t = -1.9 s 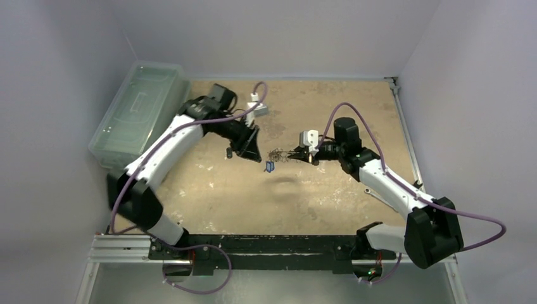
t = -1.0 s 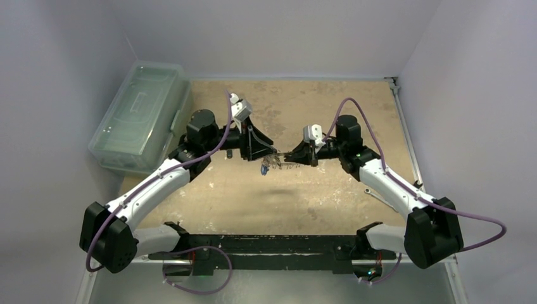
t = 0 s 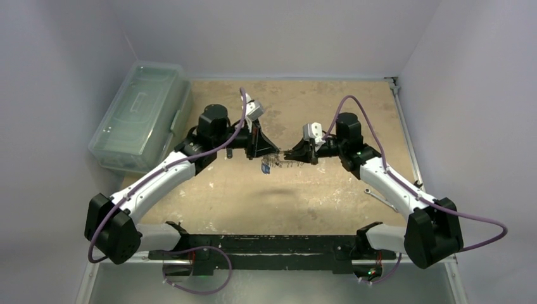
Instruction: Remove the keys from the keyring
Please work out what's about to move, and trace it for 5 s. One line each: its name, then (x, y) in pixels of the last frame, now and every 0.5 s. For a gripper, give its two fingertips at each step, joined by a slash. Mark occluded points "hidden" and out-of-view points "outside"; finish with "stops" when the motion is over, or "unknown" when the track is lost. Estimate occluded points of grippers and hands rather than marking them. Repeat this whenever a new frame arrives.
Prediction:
large metal keyring with keys and blue tag: (282, 158) (287, 160) (289, 161) (288, 162) (282, 149) stops
robot's left gripper: (279, 150)/(279, 150) (281, 162)/(281, 162) (279, 173)/(279, 173) (275, 165)/(276, 166) (267, 141)/(271, 151) (271, 143)/(274, 153) (274, 144)/(276, 150) (277, 142)/(279, 149) (282, 139)/(284, 143) (284, 141)/(284, 142) (278, 133)/(280, 137)
robot's right gripper: (284, 156)/(284, 155) (289, 161)/(289, 160) (289, 160)/(289, 159) (288, 160)/(288, 160) (282, 145)/(282, 144) stops

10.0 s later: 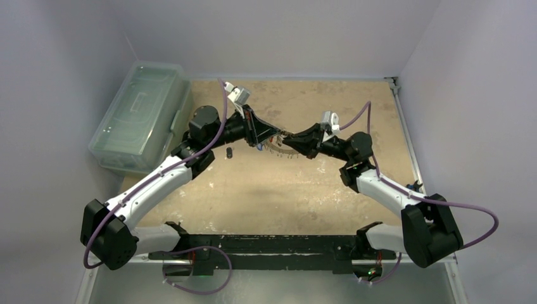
large metal keyring with keys and blue tag: (279, 143) (281, 142) (284, 149) (286, 159) (286, 170) (283, 179) (280, 170) (276, 149) stops
robot's left gripper: (279, 129)/(280, 129) (279, 131)/(280, 131) (279, 145)/(279, 145) (279, 159)/(280, 159) (280, 176)/(281, 177) (281, 186)/(281, 186) (278, 179)/(279, 179) (277, 141)/(280, 148) (280, 133)/(282, 139) (272, 132)/(272, 142) (285, 153)/(284, 160)
robot's right gripper: (283, 139)/(283, 138) (282, 139)/(282, 138) (285, 146)/(285, 145) (286, 157)/(286, 156) (286, 172)/(286, 171) (287, 181)/(286, 180) (284, 175)/(284, 175) (278, 144)/(278, 143) (279, 139)/(279, 138) (279, 141)/(280, 140) (278, 143)/(278, 142)

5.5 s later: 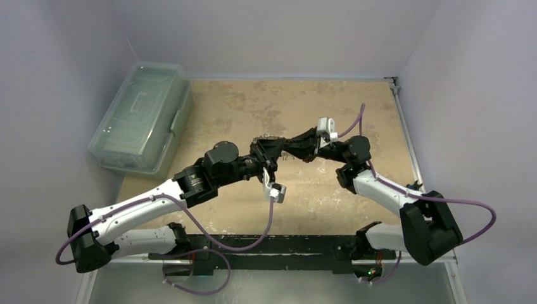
large metal keyring with keys and blue tag: (274, 146) (274, 146) (274, 145) (274, 143) (275, 143) (279, 142) (279, 141) (278, 153) (279, 158) stops
robot's left gripper: (284, 141)/(284, 145) (282, 139)/(281, 142) (282, 142)/(282, 143) (279, 143)/(279, 145) (276, 137)/(277, 138) (274, 141)/(274, 142) (267, 125)/(271, 135) (273, 138)/(270, 150) (269, 145)/(266, 153) (270, 155)/(269, 156) (269, 153)/(269, 154)
robot's right gripper: (277, 144)/(277, 144) (278, 144)/(278, 143) (278, 144)/(278, 143) (278, 144)/(278, 143) (280, 140)/(280, 139) (282, 138)/(282, 137) (281, 140)/(282, 139) (278, 150)/(278, 149) (277, 160)/(277, 159) (277, 161)/(277, 160) (291, 149)/(294, 134)

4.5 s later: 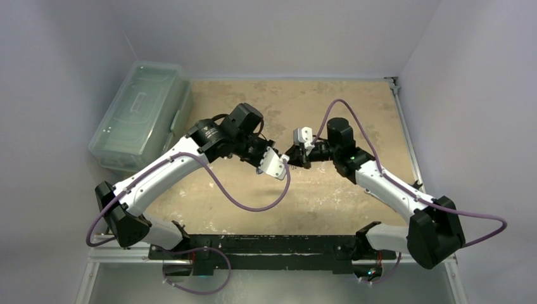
large metal keyring with keys and blue tag: (279, 160) (280, 161) (282, 160) (285, 155) (285, 157) (285, 161) (286, 159) (283, 159) (286, 169) (280, 161) (278, 166)
robot's left gripper: (270, 155)/(269, 156) (268, 153)/(268, 155) (273, 146)/(273, 147) (279, 145)/(279, 145) (279, 144)/(280, 144) (280, 146)/(281, 146) (260, 128)/(266, 134) (256, 140)/(256, 156) (273, 158)/(272, 164) (278, 154)/(276, 161) (279, 165)/(275, 168)
robot's right gripper: (277, 160)/(277, 159) (289, 151)/(292, 136) (292, 154)/(293, 143) (283, 156)/(285, 145) (282, 148)/(284, 140) (283, 146)/(283, 146) (284, 141)/(284, 140) (286, 146)/(286, 145) (285, 153)/(285, 152) (282, 154)/(282, 154) (281, 157)/(281, 157)

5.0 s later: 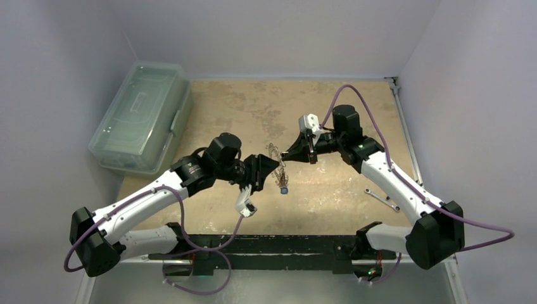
large metal keyring with keys and blue tag: (278, 166) (277, 180) (277, 186) (279, 182) (279, 184) (277, 185) (281, 185) (281, 187) (280, 190) (284, 185) (287, 182)
robot's left gripper: (279, 165)/(275, 168) (278, 155)/(275, 163) (273, 169)/(269, 177) (277, 165)/(274, 175) (280, 169)/(277, 175) (277, 174)/(276, 175) (275, 169)/(271, 182) (279, 173)/(275, 184) (279, 181)/(276, 188) (282, 178)/(280, 189) (280, 180)/(280, 182)
robot's right gripper: (281, 157)/(281, 157) (281, 163)/(281, 162) (279, 170)/(279, 170) stops

